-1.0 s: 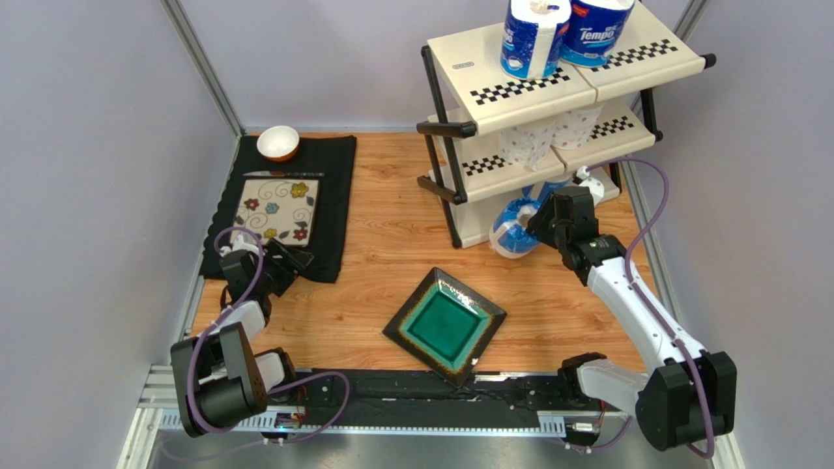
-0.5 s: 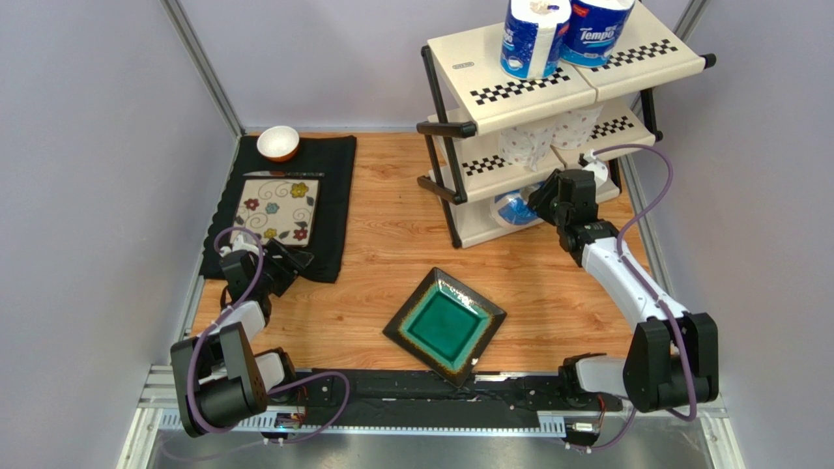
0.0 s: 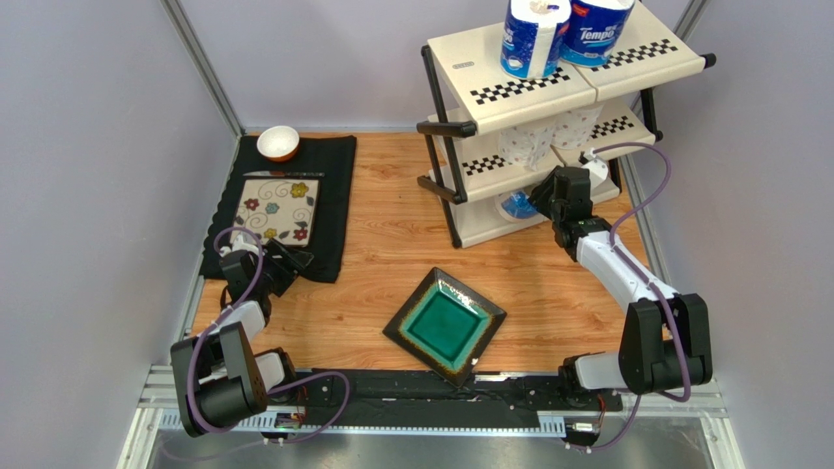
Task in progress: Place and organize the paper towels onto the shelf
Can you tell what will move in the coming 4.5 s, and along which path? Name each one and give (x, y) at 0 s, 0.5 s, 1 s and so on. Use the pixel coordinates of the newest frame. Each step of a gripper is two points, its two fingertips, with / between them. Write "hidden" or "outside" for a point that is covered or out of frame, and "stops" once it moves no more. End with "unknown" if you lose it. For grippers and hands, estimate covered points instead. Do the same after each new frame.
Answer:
blue-wrapped paper towel roll: (524, 199) (520, 195) (519, 194) (518, 193) (515, 192) stops
robot's left gripper: (295, 273)/(311, 255) (295, 273)/(311, 255) (295, 273)/(311, 255) (295, 273)/(311, 255) (295, 273)/(311, 255) (295, 273)/(311, 255) (295, 273)/(311, 255) (296, 273)/(311, 255) (300, 273)/(319, 254) (308, 273)/(333, 260)
robot's right gripper: (535, 190)/(547, 199) (532, 188)/(544, 197) (532, 189)/(543, 199) (531, 187)/(544, 199) (531, 183)/(545, 197) (539, 178)/(554, 192) (542, 195)/(556, 209) (540, 220)/(569, 241) (556, 228)/(590, 247) (554, 228)/(588, 248)

